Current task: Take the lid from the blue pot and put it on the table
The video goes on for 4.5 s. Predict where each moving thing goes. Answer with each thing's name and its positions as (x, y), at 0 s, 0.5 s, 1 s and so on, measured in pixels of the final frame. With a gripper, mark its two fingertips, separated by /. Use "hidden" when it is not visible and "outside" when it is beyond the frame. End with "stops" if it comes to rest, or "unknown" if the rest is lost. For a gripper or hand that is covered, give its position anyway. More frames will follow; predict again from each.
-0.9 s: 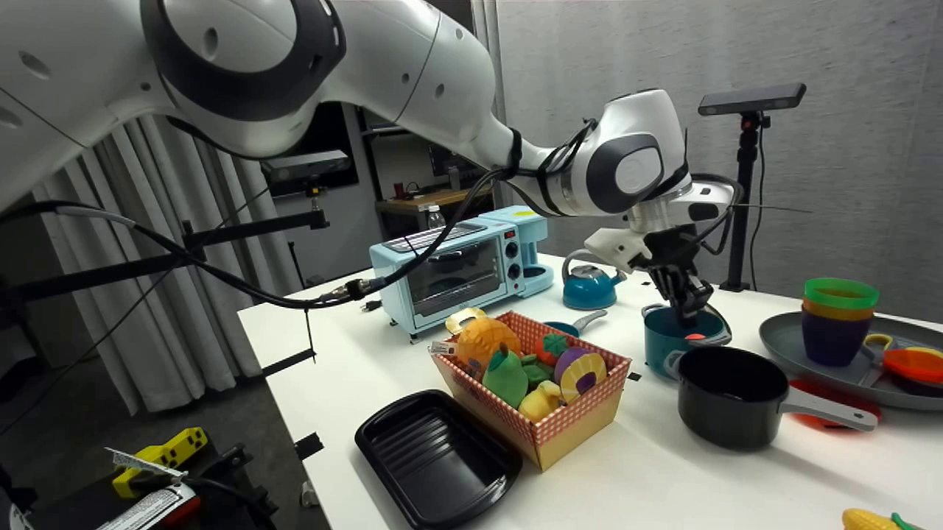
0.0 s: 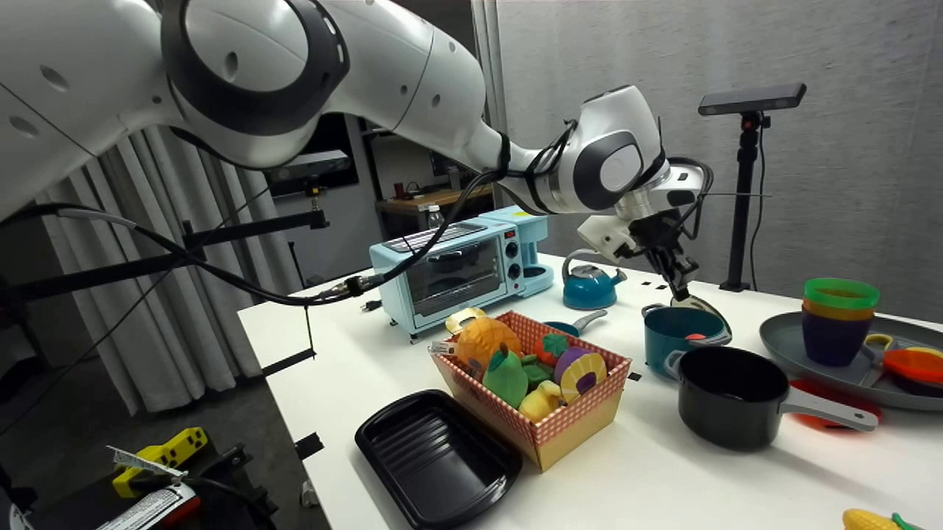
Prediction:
round pot lid: (701, 318) (719, 317) (732, 322) (731, 337) stops
gripper: (682, 298)/(682, 298) (707, 300)/(706, 300) (729, 291)/(729, 290) (722, 264)/(722, 263) (708, 245)/(708, 245) (705, 254)/(705, 254) (673, 266)/(673, 266) (644, 272)/(644, 272) (633, 277)/(632, 276) unknown

